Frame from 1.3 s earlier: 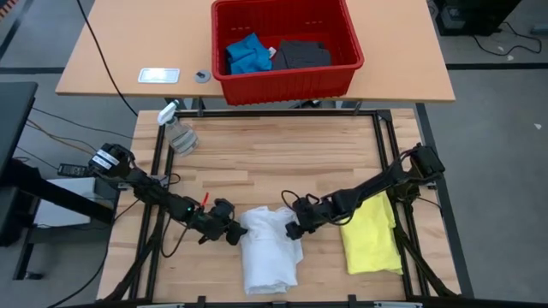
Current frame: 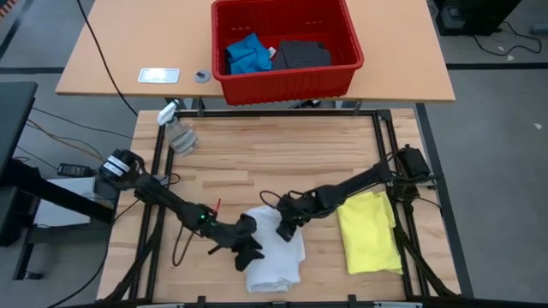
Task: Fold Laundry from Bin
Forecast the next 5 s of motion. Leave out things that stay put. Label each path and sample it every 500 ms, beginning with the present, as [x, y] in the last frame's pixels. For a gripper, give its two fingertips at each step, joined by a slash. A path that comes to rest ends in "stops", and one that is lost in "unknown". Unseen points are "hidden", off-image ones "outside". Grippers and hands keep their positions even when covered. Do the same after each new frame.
white folded cloth: [274, 249] [261, 238] [247, 227] [234, 216] stops
yellow folded cloth: [369, 234] [369, 234] [369, 234] [369, 234] [369, 234] [369, 234] [368, 233] [354, 235] [343, 239] stops
robot's left gripper: [263, 248]/[264, 256] [244, 253]/[249, 261] [223, 231]/[229, 239] [208, 226]/[214, 233] [232, 230]/[238, 237] stops
robot's right gripper: [281, 231]/[286, 224] [282, 216]/[288, 209] [300, 217]/[306, 210] [311, 236]/[317, 228] [345, 247]/[351, 238] [367, 255]/[371, 245] [361, 252]/[365, 242] [323, 248]/[327, 241] [296, 230]/[296, 229] [286, 223]/[286, 223] [305, 236]/[305, 236]

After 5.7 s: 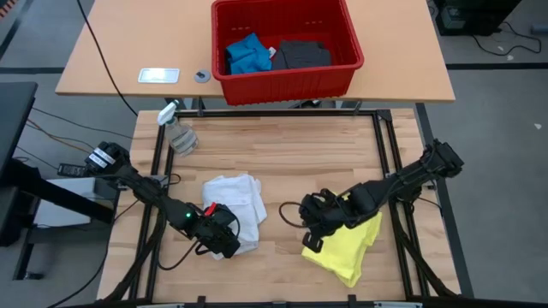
robot's right gripper: [305, 225]/[305, 224] [300, 215]/[300, 214] [294, 216]/[294, 216] [273, 220]/[273, 219] [257, 219]/[257, 218] [256, 218]/[256, 217] [256, 218]/[256, 217] [290, 210]/[289, 209] [332, 195]/[332, 193] [341, 193]/[340, 192] [338, 195]/[337, 194]

